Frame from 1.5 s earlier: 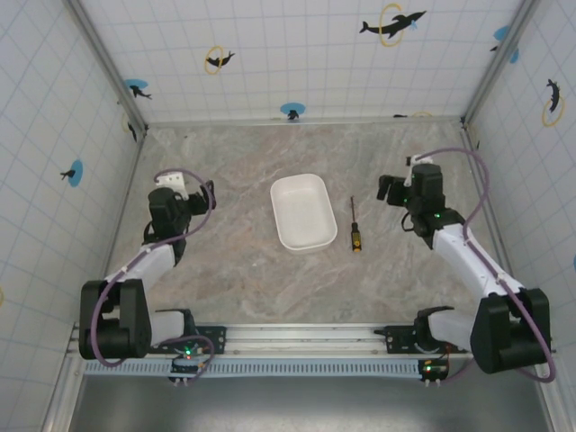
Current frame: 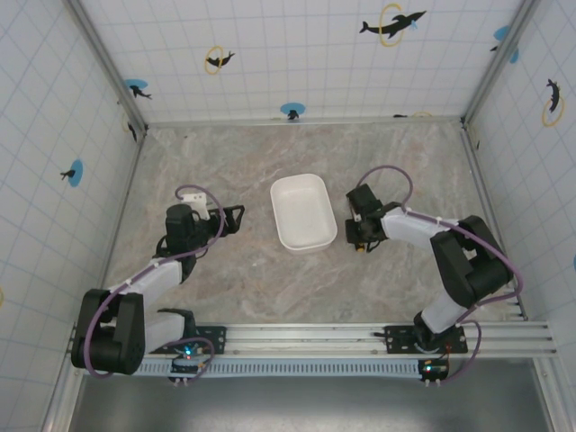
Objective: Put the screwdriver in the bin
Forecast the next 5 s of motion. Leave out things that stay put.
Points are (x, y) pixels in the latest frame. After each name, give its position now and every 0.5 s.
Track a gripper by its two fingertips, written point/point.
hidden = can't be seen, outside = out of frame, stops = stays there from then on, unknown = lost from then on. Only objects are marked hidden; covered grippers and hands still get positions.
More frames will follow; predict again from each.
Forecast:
screwdriver with black and yellow handle: (356, 226) (342, 183) (313, 178) (302, 203) (305, 219) stops
robot's left gripper: (220, 211)/(242, 208) (220, 212)/(243, 209) (219, 209)/(241, 207) (216, 211)/(239, 208) (213, 209)/(238, 207) (213, 209)/(237, 207) (206, 204)/(232, 201) (174, 184)/(206, 178) (164, 200)/(196, 194) (167, 199)/(198, 195) (173, 196)/(204, 194)
robot's right gripper: (353, 235)/(360, 234) (350, 188)/(358, 188) (302, 190)/(310, 190) (301, 218)/(308, 217) (304, 229)/(311, 228) (303, 231)/(313, 230) (297, 224)/(318, 219) (340, 195)/(367, 186) (420, 186)/(451, 192) (425, 187)/(453, 195) (409, 193)/(437, 198)

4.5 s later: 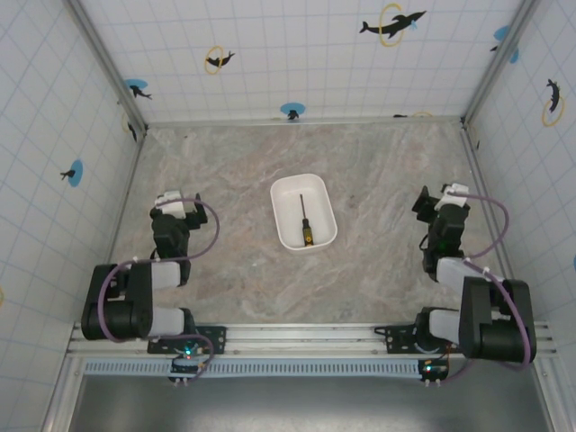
robot's right gripper: (425, 187)/(453, 196) (409, 193)/(437, 198) (411, 190)/(443, 197) stops

